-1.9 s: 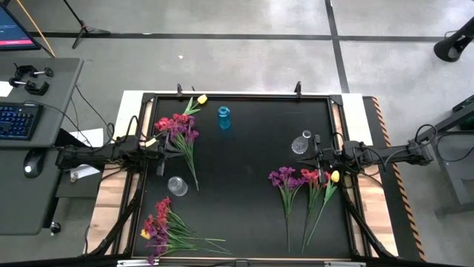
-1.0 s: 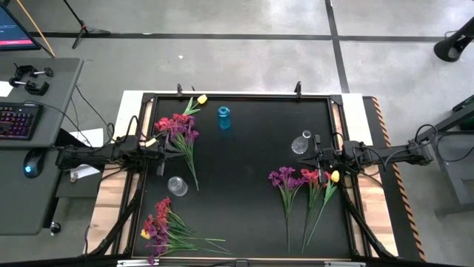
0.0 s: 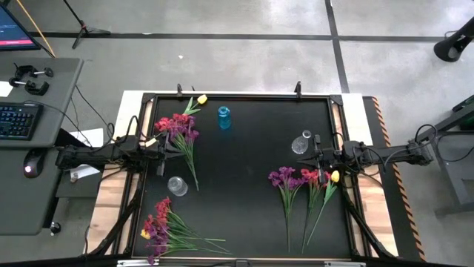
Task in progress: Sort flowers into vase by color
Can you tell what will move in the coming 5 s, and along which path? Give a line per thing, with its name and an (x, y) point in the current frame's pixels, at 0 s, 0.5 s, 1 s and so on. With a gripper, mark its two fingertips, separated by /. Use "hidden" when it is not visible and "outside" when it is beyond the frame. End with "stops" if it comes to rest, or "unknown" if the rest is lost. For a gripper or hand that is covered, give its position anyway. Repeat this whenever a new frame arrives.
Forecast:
right gripper: (296, 160)/(296, 162) (296, 160)/(296, 162) (296, 160)/(296, 162) (296, 160)/(296, 162) (296, 160)/(296, 162) (318, 150)/(318, 152) (279, 168)/(280, 170) (277, 185)/(282, 191) (275, 203)/(285, 212) (277, 207)/(291, 212) (278, 208)/(293, 211)

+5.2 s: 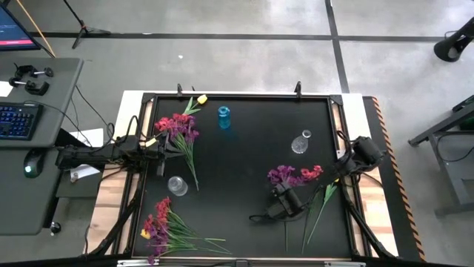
purple flower bunch: (284, 187) (284, 186) (283, 186) (282, 186) (277, 164) (290, 116) (311, 98) (320, 97) (318, 99) (315, 109) (309, 121)
right gripper: (278, 208)/(293, 211) (284, 208)/(287, 208) (284, 207)/(287, 208) (285, 207)/(288, 208) (280, 188)/(283, 190) (290, 146)/(293, 148) (307, 128)/(310, 129) (313, 125)/(316, 126) (311, 125)/(315, 127) (306, 125)/(318, 130) (301, 133)/(317, 142)

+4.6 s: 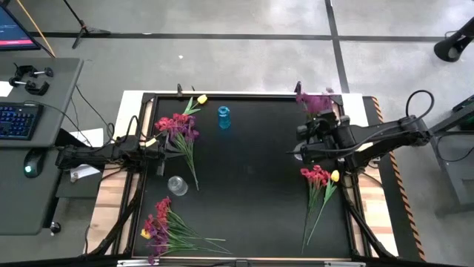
purple flower bunch: (314, 113) (307, 122) (309, 122) (309, 122) (308, 120) (308, 118) (306, 113) (305, 108) stops
clear narrow-neck glass vase: (303, 150) (302, 149) (302, 149) (302, 149) (302, 148) (302, 146) (302, 141) (302, 137) stops
right gripper: (304, 125)/(319, 131) (301, 135)/(316, 145) (301, 142)/(315, 148) (301, 147)/(315, 151) (302, 144)/(313, 147) (303, 139)/(311, 142) (301, 136)/(310, 139) (299, 133)/(309, 137) (285, 149)/(294, 161) (273, 163)/(276, 171) (263, 164)/(264, 166)

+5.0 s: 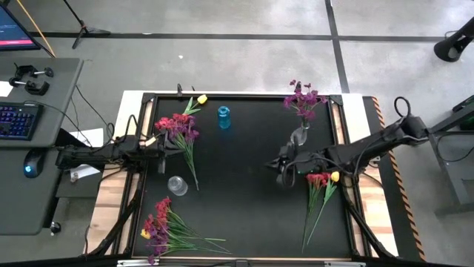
purple flower bunch: (185, 139) (185, 139) (185, 139) (185, 139) (185, 139) (185, 138) (192, 139) (203, 136) (215, 127) (222, 127) (226, 134)
red flower bunch: (176, 133) (176, 133) (176, 133) (176, 133) (176, 133) (176, 133) (181, 132) (186, 131) stops
clear wide-mouth glass vase: (178, 186) (178, 186) (178, 186) (178, 186) (178, 186) (178, 186) (174, 186) (169, 185) stops
left gripper: (185, 149)/(185, 151) (193, 145)/(193, 148) (188, 163)/(182, 165) (194, 162)/(179, 162) (195, 160)/(180, 160) (192, 157)/(184, 158) (192, 156)/(189, 157) (197, 153)/(194, 154) (204, 146)/(202, 147) (213, 144)/(212, 146) (224, 146)/(223, 149)
right gripper: (263, 164)/(264, 166) (261, 168)/(261, 170) (261, 170)/(261, 171) (261, 170)/(261, 171) (261, 170)/(261, 171) (261, 170)/(261, 171) (261, 170)/(261, 171) (259, 168)/(258, 170) (253, 162)/(253, 165) (249, 151)/(247, 159) (246, 138)/(242, 151)

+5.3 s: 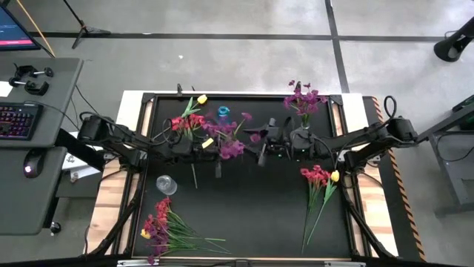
purple flower bunch: (229, 139) (224, 129) (221, 136) (232, 135) (242, 133) (249, 132) (261, 129) (290, 117) (315, 103) (318, 94) (315, 89)
left gripper: (230, 148)/(230, 151) (222, 142)/(222, 145) (218, 145)/(218, 148) (230, 145)/(230, 148) (241, 144)/(241, 147) (247, 141)/(248, 149) (240, 139)/(242, 154) (228, 146)/(229, 158) (219, 153)/(219, 165) (218, 158)/(218, 171) (218, 159)/(218, 171)
right gripper: (244, 130)/(239, 146) (247, 133)/(244, 149) (244, 137)/(242, 154) (243, 137)/(242, 153) (243, 137)/(241, 152) (242, 139)/(241, 149) (253, 139)/(253, 142) (278, 136)/(278, 138) (297, 135)/(298, 137) (294, 128)/(295, 130) (293, 122)/(294, 124)

